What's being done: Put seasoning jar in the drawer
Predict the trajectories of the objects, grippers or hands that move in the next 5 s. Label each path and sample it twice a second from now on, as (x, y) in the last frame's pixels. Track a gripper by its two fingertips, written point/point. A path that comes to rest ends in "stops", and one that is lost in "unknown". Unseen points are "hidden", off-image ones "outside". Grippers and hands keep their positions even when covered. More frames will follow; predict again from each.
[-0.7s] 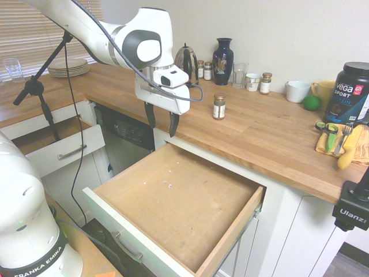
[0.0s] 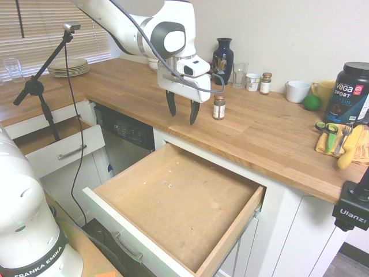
glass seasoning jar with white label: (219, 107) (219, 107) (219, 107) (219, 107) (219, 107) (219, 107) (217, 106) (218, 104) (215, 104) (210, 104) (202, 111)
gripper: (191, 123)/(174, 115) (213, 113)/(197, 106) (226, 111)/(210, 105) (230, 110)/(214, 104) (228, 112)/(212, 106) (225, 115)/(210, 109) (221, 113)/(212, 110) (220, 112)/(213, 110) (225, 104)/(217, 101) (222, 104)/(215, 101) (209, 117)/(201, 114)

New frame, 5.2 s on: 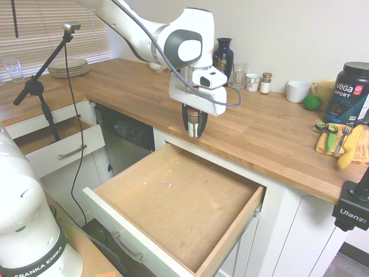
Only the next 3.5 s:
glass seasoning jar with white label: (194, 123) (170, 156) (175, 171) (175, 183) (174, 194) (176, 195) (178, 195) (179, 194)
gripper: (201, 130)/(193, 126) (174, 166)/(166, 160) (180, 178)/(172, 173) (180, 192)/(173, 187) (178, 200)/(171, 195) (180, 203)/(173, 198) (181, 201)/(174, 196) (183, 197)/(172, 189)

